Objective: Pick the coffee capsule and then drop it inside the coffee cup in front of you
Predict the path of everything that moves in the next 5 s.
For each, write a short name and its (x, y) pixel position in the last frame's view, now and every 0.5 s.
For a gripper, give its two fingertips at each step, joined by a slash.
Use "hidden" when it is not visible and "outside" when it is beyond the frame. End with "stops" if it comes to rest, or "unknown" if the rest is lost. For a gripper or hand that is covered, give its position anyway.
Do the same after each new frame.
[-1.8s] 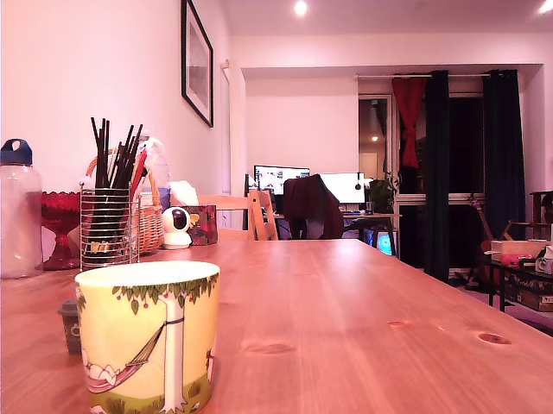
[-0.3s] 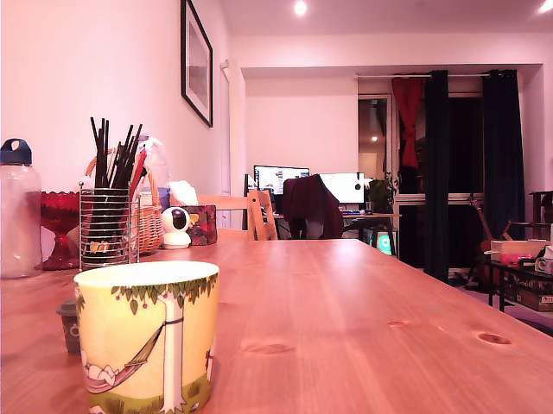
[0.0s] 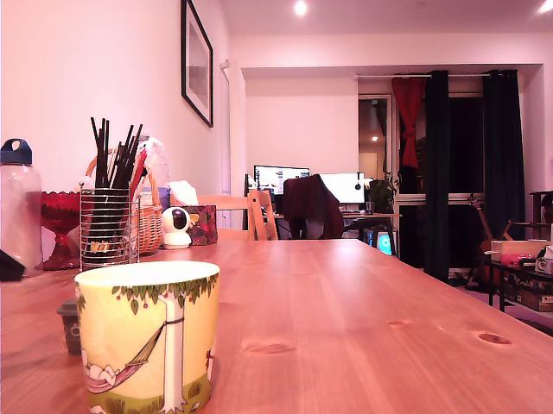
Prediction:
dark grey coffee capsule: (76, 327) (76, 327) (76, 327) (76, 327) (76, 327) (76, 327) (77, 327) (78, 327) (78, 312) (72, 275) (64, 241)
gripper: outside/(5, 267) outside/(29, 281) outside/(43, 296) (8, 312)/(63, 312) (22, 333)/(76, 335) (36, 333)/(90, 334) (54, 336)/(94, 337) (72, 337)/(88, 337) (72, 333)/(88, 332) (64, 294)/(80, 293) (48, 249)/(63, 244)

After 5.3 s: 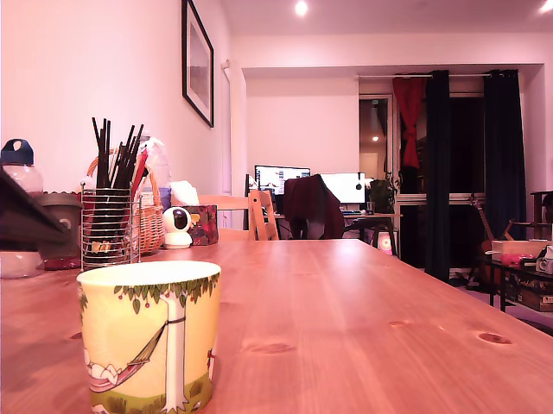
dark grey coffee capsule: (60, 225) (100, 204) (131, 201) (130, 216) (151, 230) (151, 242) (145, 245) hidden hidden hidden hidden
gripper: (46, 240)/(60, 233) (84, 218)/(98, 211) (133, 205)/(144, 195) (115, 228)/(130, 220) (138, 252)/(154, 245) (134, 259)/(150, 253) (125, 267)/(142, 261) (119, 267)/(151, 255) (132, 237)/(177, 216) (133, 201)/(143, 197) (40, 133)/(40, 133)

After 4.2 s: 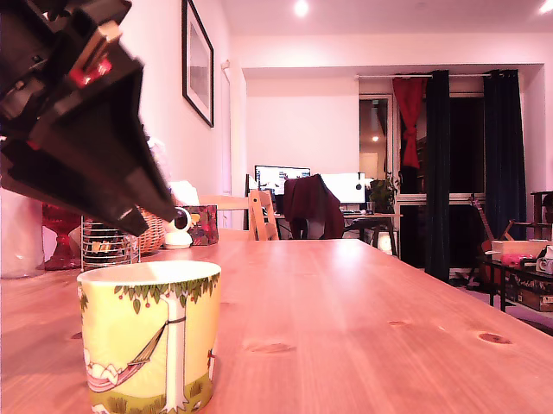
cream coffee capsule: hidden hidden hidden (37, 340) (55, 341) (42, 339) (44, 339) stops
gripper: (141, 227)/(173, 212) (108, 146)/(108, 146) (1, 130)/(1, 130) outside outside outside outside outside outside outside/(12, 246) outside/(23, 261)

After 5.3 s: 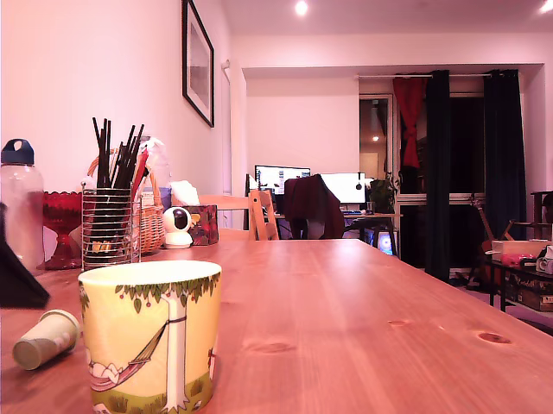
cream coffee capsule: (47, 339) (47, 339) (48, 339) (48, 339) (50, 339) (56, 332) (60, 282) (74, 239) (102, 203) (130, 168) hidden
gripper: outside/(35, 292) outside/(43, 311) (9, 346)/(63, 341) (20, 351)/(61, 348) (31, 351)/(53, 349) (43, 356)/(63, 354) (45, 304)/(64, 302) (53, 241)/(68, 236) (85, 201)/(97, 192) (108, 186)/(120, 174) (121, 235)/(142, 222)

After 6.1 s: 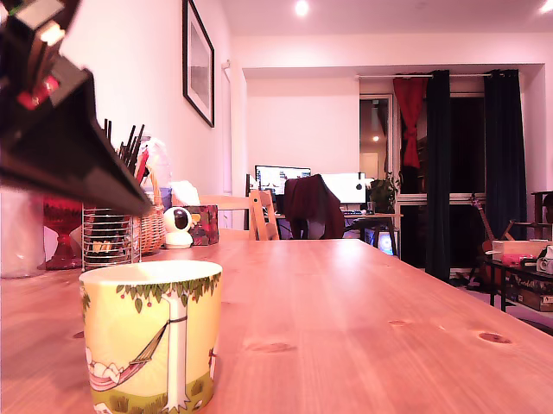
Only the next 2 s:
gripper: (146, 210)/(146, 210) (118, 152)/(118, 152) (74, 150)/(74, 150) outside outside

